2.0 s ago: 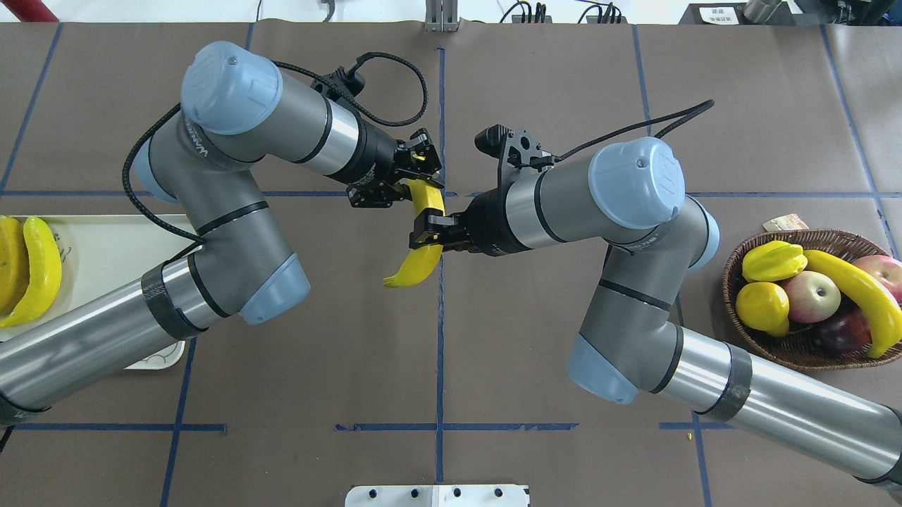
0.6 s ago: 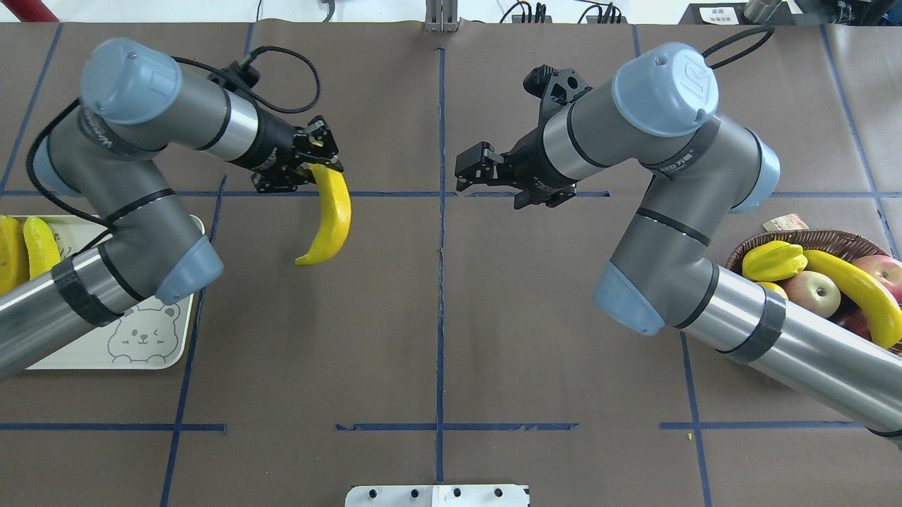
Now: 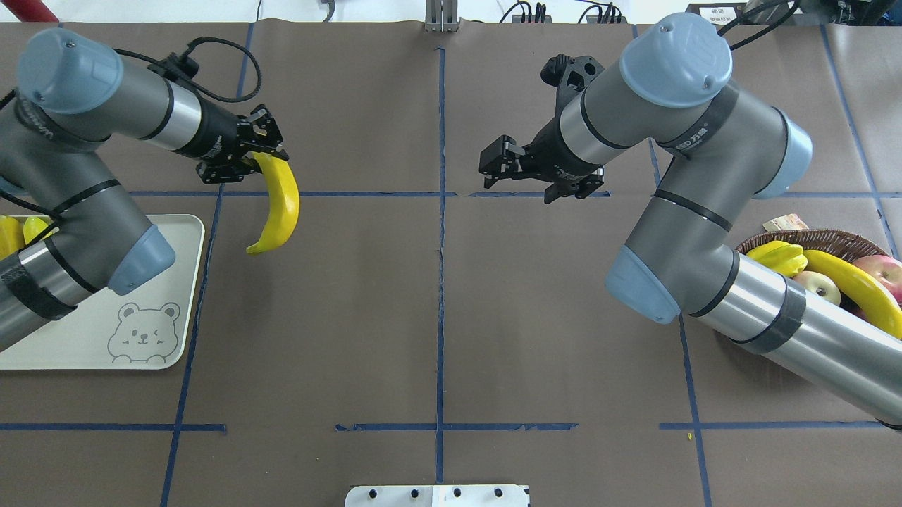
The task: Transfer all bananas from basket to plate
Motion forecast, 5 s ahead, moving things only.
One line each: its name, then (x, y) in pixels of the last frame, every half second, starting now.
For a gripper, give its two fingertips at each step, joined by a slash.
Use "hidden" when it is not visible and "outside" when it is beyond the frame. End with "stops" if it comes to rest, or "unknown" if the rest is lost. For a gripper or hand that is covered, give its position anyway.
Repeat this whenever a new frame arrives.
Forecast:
yellow banana: (279, 206) (154, 242) (82, 281) (82, 280) (78, 274) (77, 268) stops
robot's left gripper: (209, 181)/(224, 169) (118, 227)/(137, 220) (77, 246)/(96, 238) (74, 247)/(91, 236) (65, 241)/(82, 230) (40, 231)/(80, 209) outside/(50, 178) (28, 184)/(76, 158) (57, 183)/(105, 160) stops
robot's right gripper: (540, 178)/(600, 185) (630, 165)/(693, 161) (665, 166)/(729, 159) (667, 166)/(731, 159) (667, 167)/(731, 160) (668, 167)/(731, 160) (683, 175)/(747, 167) (779, 227)/(842, 211) (847, 285)/(901, 264) (866, 306)/outside (868, 315)/outside

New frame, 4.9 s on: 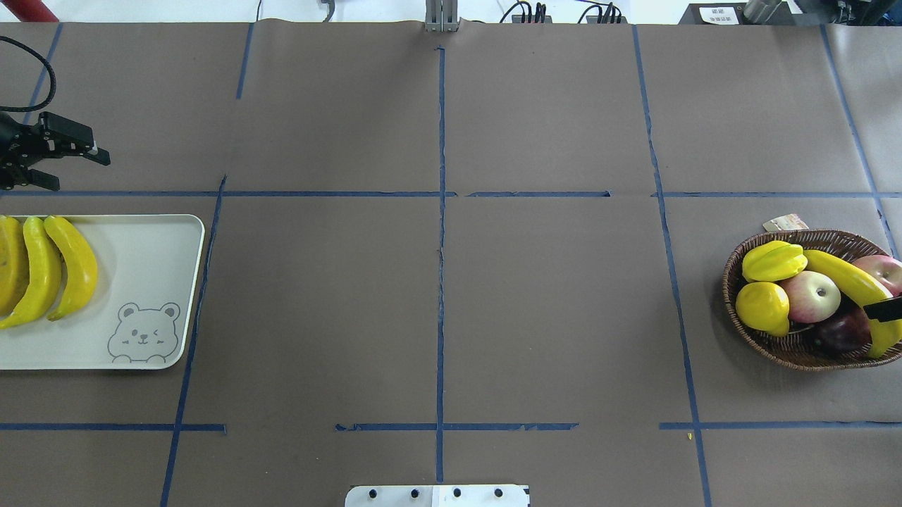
yellow banana: (864, 294) (864, 294) (859, 291) (854, 286) (840, 224) (772, 191) (650, 198) (527, 206) (423, 214) (416, 220) (414, 223)
robot's left gripper: (60, 184)/(107, 161) (60, 184)/(107, 161) (60, 184)/(107, 161) (62, 185)/(109, 162) (74, 185)/(121, 162) (137, 185)/(183, 161) (238, 187)/(283, 156) (324, 187)/(369, 152) (361, 193)/(404, 157) (386, 197)/(428, 160) (399, 199)/(434, 164)
robot's right gripper: (869, 312)/outside (861, 322)/(900, 307) (862, 318)/(883, 310) (864, 297)/(886, 289) (835, 246)/(857, 238) (690, 210)/(710, 208) (522, 221)/(544, 222) (439, 231)/(462, 235) (410, 240)/(434, 244) (402, 245)/(426, 248) (400, 246)/(424, 249)

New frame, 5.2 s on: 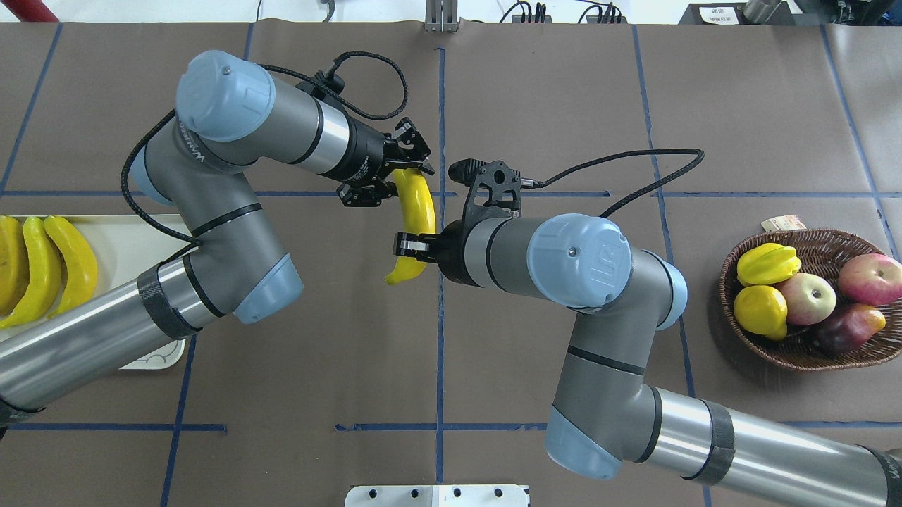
yellow banana: (414, 224) (412, 223) (403, 218) (315, 217) (227, 216) (153, 221) (127, 243) (116, 257) stops
robot's left gripper: (407, 195)/(432, 170) (410, 192)/(428, 174) (399, 185)/(416, 168) (338, 179)/(353, 163) (236, 155)/(249, 137) (133, 199)/(149, 183) (92, 229)/(108, 214) (73, 231)/(105, 207) (10, 212)/(60, 187) outside outside
robot's right gripper: (400, 245)/(424, 248) (388, 240)/(420, 246) (395, 221)/(450, 233) (450, 203)/(506, 217) (506, 189)/(565, 200) (579, 175)/(642, 176) (594, 175)/(657, 175) (595, 176)/(658, 175) (611, 169)/(674, 167) (700, 162)/(763, 151) (855, 174)/outside

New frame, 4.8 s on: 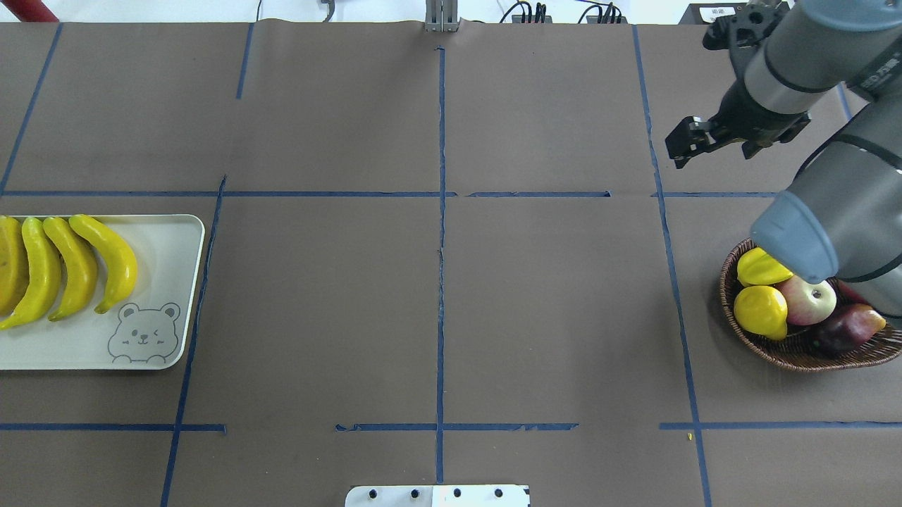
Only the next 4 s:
robot's right gripper: (770, 163)/(831, 148) outside outside outside outside outside stops

